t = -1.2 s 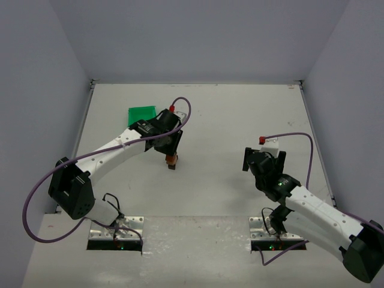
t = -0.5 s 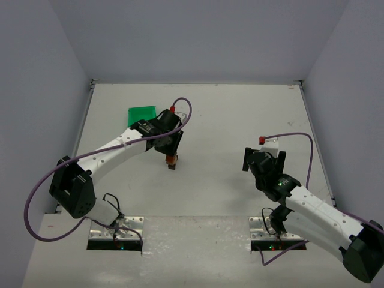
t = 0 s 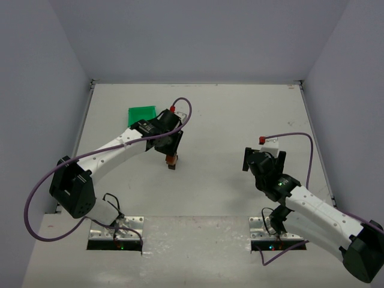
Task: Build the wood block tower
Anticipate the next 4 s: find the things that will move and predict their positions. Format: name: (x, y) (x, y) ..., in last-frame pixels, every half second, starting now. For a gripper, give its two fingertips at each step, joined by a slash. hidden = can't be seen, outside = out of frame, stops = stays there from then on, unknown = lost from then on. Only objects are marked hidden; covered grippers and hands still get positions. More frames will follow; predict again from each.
robot's left gripper: (170, 151)/(174, 153) (170, 151)/(174, 153) (169, 151)/(174, 153) (169, 150)/(175, 153) (166, 146)/(179, 152) (156, 133)/(177, 139) (135, 126)/(158, 121) (121, 130)/(142, 122) (119, 130)/(140, 121)

